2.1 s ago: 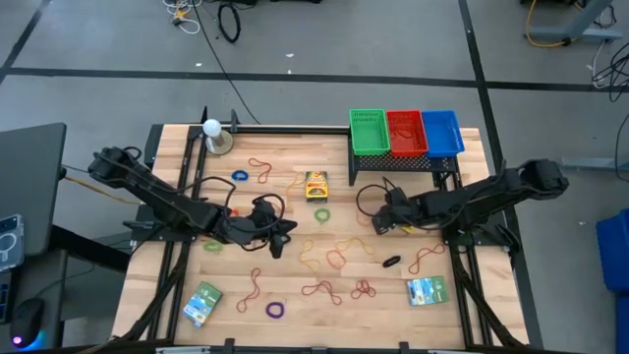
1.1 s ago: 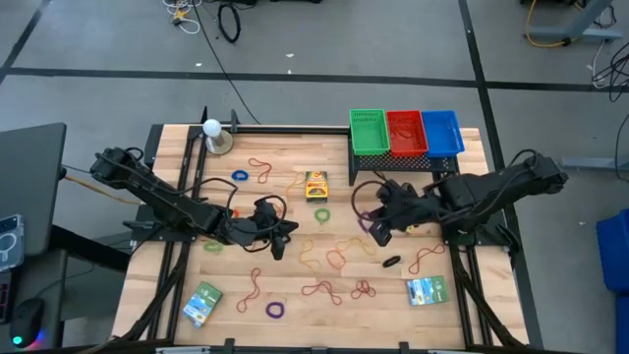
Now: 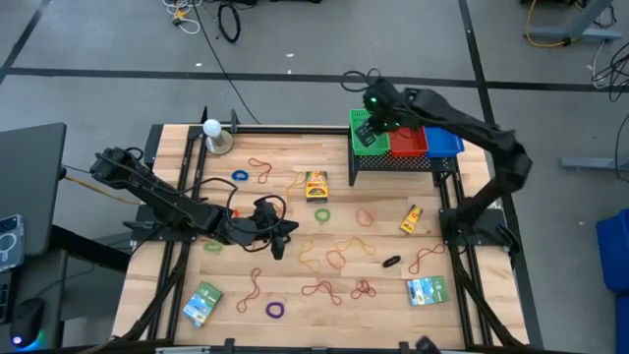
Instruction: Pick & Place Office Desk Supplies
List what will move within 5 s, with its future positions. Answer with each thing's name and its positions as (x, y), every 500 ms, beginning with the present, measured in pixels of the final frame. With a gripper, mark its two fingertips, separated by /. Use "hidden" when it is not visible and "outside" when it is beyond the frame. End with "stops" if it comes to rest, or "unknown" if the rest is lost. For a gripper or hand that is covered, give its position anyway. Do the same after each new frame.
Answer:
robot's left gripper: (299, 225)/(299, 225) (299, 225)/(299, 225) (299, 225)/(299, 225) (299, 224)/(299, 225) (299, 226)/(299, 226) (302, 242)/(302, 242) (299, 251)/(299, 251) (266, 277)/(268, 278) (249, 287)/(253, 290) (253, 286)/(258, 288) (253, 285)/(262, 286)
robot's right gripper: (371, 125)/(372, 124) (367, 129)/(372, 125) (374, 131)/(379, 126) (367, 183)/(367, 182) (360, 236)/(360, 236) (356, 251)/(356, 251) (355, 245)/(355, 244) (354, 242)/(356, 237) stops

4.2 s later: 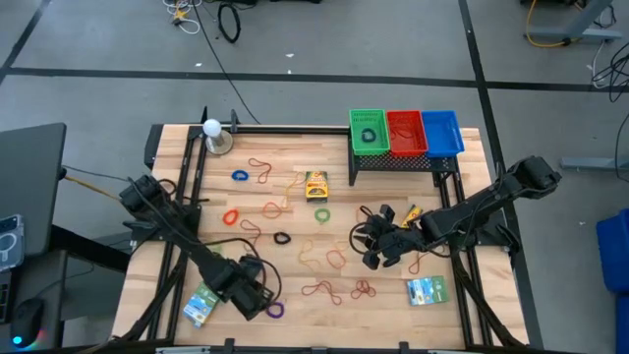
red rubber band: hidden hidden hidden (251, 289) (275, 271) (296, 253) (306, 242) (316, 230) stops
robot's left gripper: (251, 288)/(256, 291) (254, 284)/(260, 286) (255, 286)/(261, 287) (264, 282)/(264, 282) (286, 257)/(286, 257) (304, 245)/(304, 245) (318, 224)/(318, 224) (319, 228)/(319, 228) (319, 224)/(319, 224) (319, 220)/(320, 223) (313, 217)/(314, 220)
robot's right gripper: (354, 237)/(356, 232) (354, 240)/(356, 234) (354, 241)/(356, 235) (354, 241)/(356, 235) (354, 239)/(355, 233) (347, 236)/(349, 230) (340, 244)/(344, 232) (332, 238)/(335, 225) (315, 239)/(316, 230) (316, 235)/(316, 235) (324, 238)/(324, 237)

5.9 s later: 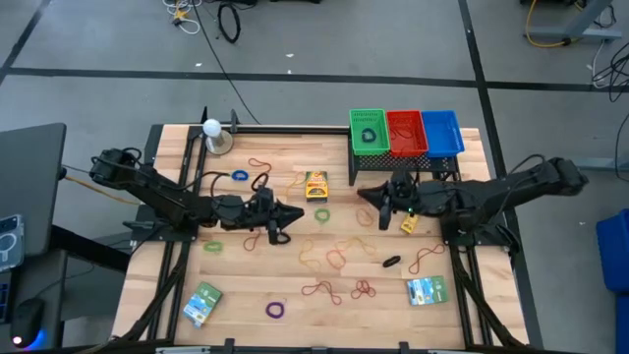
red rubber band: (363, 206) (393, 152) (405, 130) (399, 130) (398, 134) stops
robot's right gripper: (358, 189)/(358, 189) (389, 128)/(390, 128) (411, 103)/(412, 103) (407, 119)/(409, 119) (400, 125)/(410, 124) (395, 129)/(409, 126) (399, 159)/(400, 158) (389, 238)/(390, 238) (418, 298)/(418, 290) (426, 308)/(427, 286) (425, 307)/(425, 279)

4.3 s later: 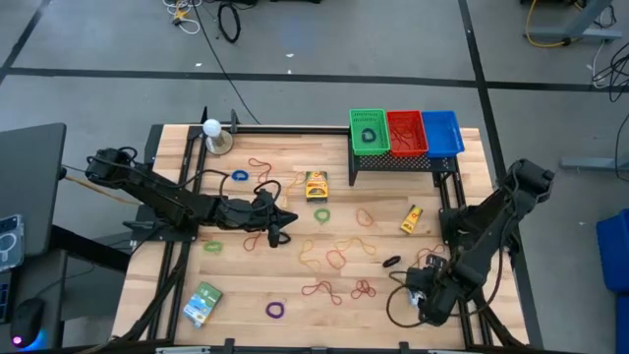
crayon box with yellow front and blue-green back: (428, 290) (428, 290) (428, 290) (428, 290) hidden hidden hidden (313, 223) (314, 222) stops
robot's left gripper: (298, 217)/(298, 217) (298, 217)/(298, 218) (298, 218)/(298, 219) (298, 218)/(298, 219) (298, 218)/(298, 218) (296, 214)/(296, 214) (286, 224)/(286, 229) (294, 221)/(296, 234) (300, 214)/(300, 227) (310, 218)/(309, 231) (311, 220)/(310, 227)
robot's right gripper: (421, 305)/(423, 288) (424, 305)/(427, 278) (424, 305)/(423, 277) (426, 300)/(425, 275) (422, 297)/(422, 289) (377, 280)/(378, 273) (320, 247)/(322, 240) (310, 221)/(311, 215) (310, 218)/(311, 212) (310, 211)/(311, 205) (310, 213)/(311, 205)

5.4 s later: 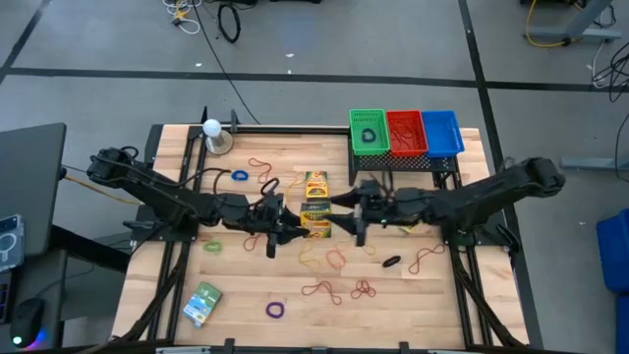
crayon box with yellow front and blue-green back: (316, 219) (323, 227) (331, 226) (333, 225) (341, 212) (381, 152) (424, 102) (436, 109) (437, 120) stops
robot's left gripper: (310, 224)/(309, 231) (315, 228)/(316, 235) (322, 227)/(323, 235) (323, 227)/(324, 234) (324, 208)/(328, 222) (312, 197)/(315, 207) (311, 210)/(312, 215) (309, 218)/(310, 222) (309, 219)/(310, 223) stops
robot's right gripper: (328, 215)/(330, 199) (346, 218)/(347, 198) (339, 233)/(338, 213) (336, 232)/(335, 220) (342, 217)/(341, 210) (391, 141)/(392, 133) (428, 101)/(431, 95) (434, 114)/(436, 108) stops

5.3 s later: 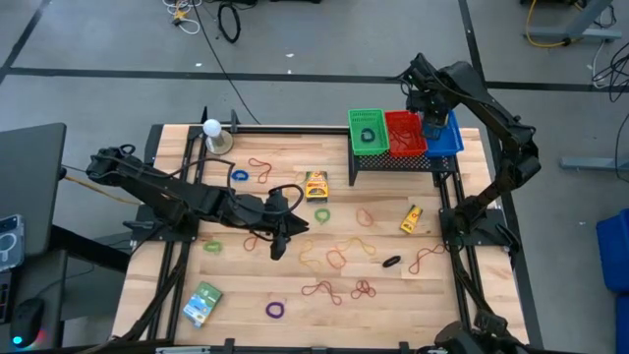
black hair tie: (282, 238) (282, 238) (282, 238) (282, 238) (282, 238) (282, 238) (282, 238) hidden hidden hidden (322, 220)
robot's left gripper: (308, 224)/(309, 228) (308, 225)/(309, 230) (308, 225)/(309, 230) (308, 225)/(309, 229) (308, 221)/(309, 223) (310, 220)/(310, 220) (296, 216)/(297, 217) (279, 226)/(285, 232) (275, 233)/(281, 240) (290, 230)/(290, 231) (322, 214)/(322, 214)
robot's right gripper: (434, 120)/(436, 113) (435, 119)/(438, 110) (441, 116)/(441, 115) (439, 110)/(442, 108) (423, 114)/(425, 113) (372, 170)/(372, 170) (369, 218)/(370, 218) (370, 220)/(370, 219) (370, 220)/(370, 219) (369, 220)/(369, 219) (343, 222)/(345, 220)

